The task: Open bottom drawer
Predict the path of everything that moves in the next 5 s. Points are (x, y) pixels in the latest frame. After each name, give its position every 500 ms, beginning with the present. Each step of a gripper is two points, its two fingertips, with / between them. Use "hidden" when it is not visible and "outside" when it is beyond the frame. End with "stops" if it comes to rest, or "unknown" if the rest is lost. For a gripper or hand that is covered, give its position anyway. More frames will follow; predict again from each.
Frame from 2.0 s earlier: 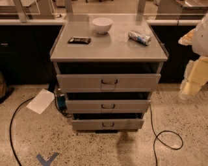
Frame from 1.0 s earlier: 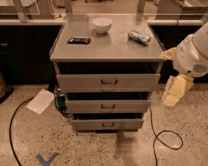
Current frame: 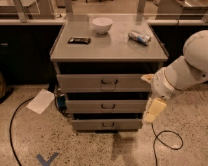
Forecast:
robot gripper with yellow fingers: (141, 77)/(145, 123) (137, 84)/(140, 128) (134, 95)/(136, 135) (134, 106)/(134, 142) (134, 109)/(134, 145) (131, 112)/(131, 148) (126, 117)/(125, 151) (124, 119)/(123, 152) (123, 123)/(123, 154) (123, 126)/(124, 156) (124, 127)/(124, 155)

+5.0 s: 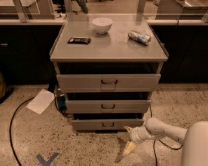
robot gripper with yellow fingers: (124, 127)/(124, 155) (124, 126)/(124, 153) (124, 122)/(123, 149) (123, 117)/(123, 143) (123, 117)/(123, 142) (122, 116)/(122, 141) (120, 115)/(120, 139) (119, 115)/(119, 139) (119, 116)/(118, 139) (119, 116)/(118, 140) (119, 118)/(118, 141)

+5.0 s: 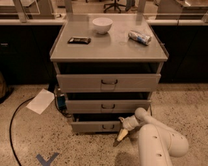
gray drawer with metal handle: (108, 124) (108, 124) (108, 126) (108, 127) (108, 127) (108, 128) (108, 129) (108, 130) (108, 134) (108, 136) (109, 137)
robot gripper with yellow fingers: (119, 118)/(118, 141) (118, 119)/(118, 142) (118, 122)/(118, 145) (117, 123)/(117, 147) (117, 124)/(117, 149) (117, 125)/(117, 150) (116, 126)/(117, 151) (117, 129)/(118, 154) (118, 136)/(120, 162) (117, 138)/(119, 165) (116, 140)/(119, 165)

